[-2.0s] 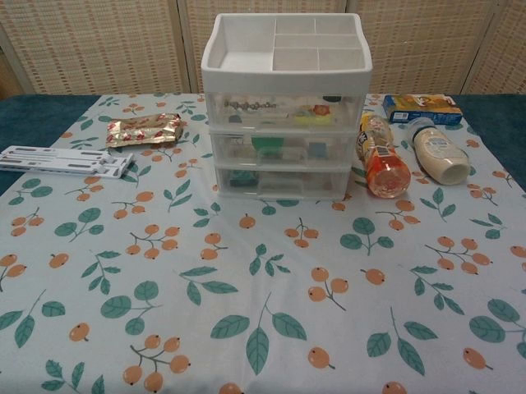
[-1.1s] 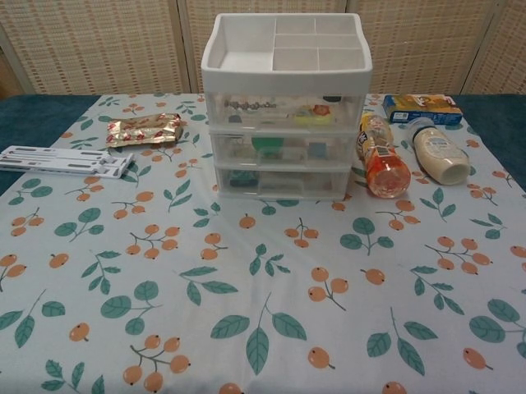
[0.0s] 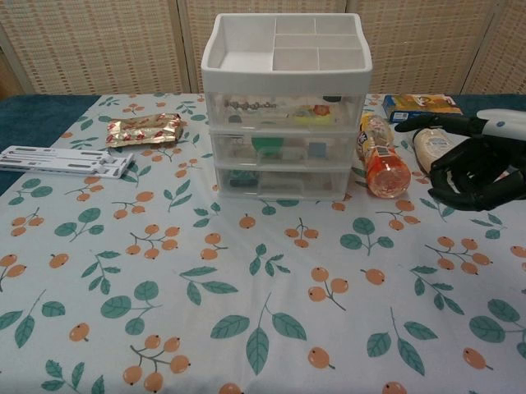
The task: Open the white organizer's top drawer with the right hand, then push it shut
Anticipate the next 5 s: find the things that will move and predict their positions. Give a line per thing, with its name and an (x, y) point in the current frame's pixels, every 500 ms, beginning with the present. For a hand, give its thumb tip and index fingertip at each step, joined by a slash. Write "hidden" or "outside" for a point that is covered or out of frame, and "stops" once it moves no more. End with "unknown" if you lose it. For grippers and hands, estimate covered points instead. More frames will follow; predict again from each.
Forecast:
silver beaded hair clip: (250, 105) (250, 105) (250, 105) (250, 105) (248, 105) (246, 105) (244, 108) (247, 113) stops
five-fingered robot hand: (430, 192)/(396, 128) (341, 188)/(321, 155) (300, 158)/(288, 130) (280, 149)/(271, 124) (270, 146)/(260, 122) (266, 145)/(254, 124) (267, 150)/(252, 129) (275, 154)/(257, 134) (288, 171)/(267, 146) (320, 146)/(289, 112) (340, 129)/(308, 92)

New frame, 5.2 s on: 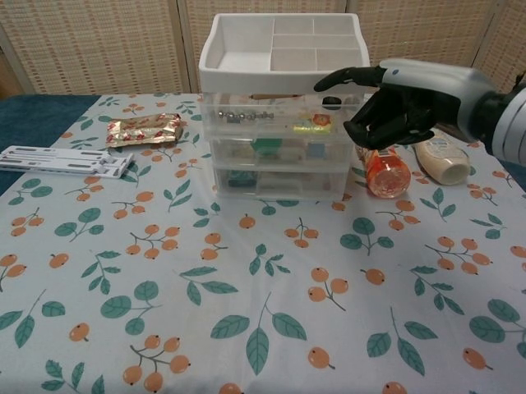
clear plastic top drawer: (284, 110) (284, 110) (282, 120) (279, 136) (280, 148) stops
silver beaded hair clip: (246, 116) (246, 116) (243, 124) (238, 141) (237, 152) stops
yellow wrapped candy: (312, 124) (312, 124) (311, 136) (312, 156) (315, 167) stops
five-fingered robot hand: (345, 125)/(316, 89) (339, 134)/(312, 102) (335, 147)/(305, 133) (340, 170)/(305, 156) (353, 175)/(312, 146) (358, 141)/(311, 94) (308, 114)/(268, 87) (259, 135)/(233, 111) (242, 152)/(224, 130) (240, 159)/(229, 145) (243, 160)/(236, 148)

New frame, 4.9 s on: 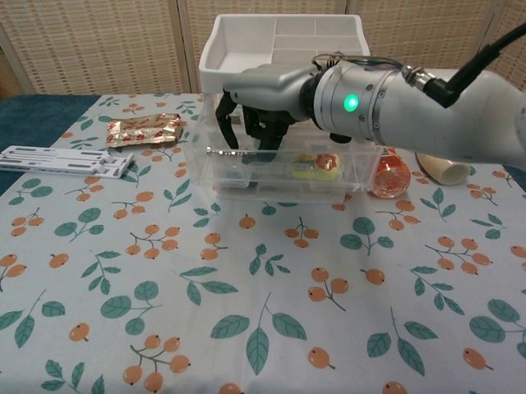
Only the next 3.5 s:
silver beaded hair clip: (238, 154) (240, 154) (235, 142) (248, 96) (387, 82) (451, 148) (400, 214) (358, 230)
five-fingered robot hand: (242, 160)/(235, 148) (245, 159)/(240, 150) (243, 147)/(239, 139) (256, 102)/(252, 93) (392, 90)/(387, 79) (455, 156)/(451, 146) (406, 221)/(401, 212) (362, 236)/(358, 228)

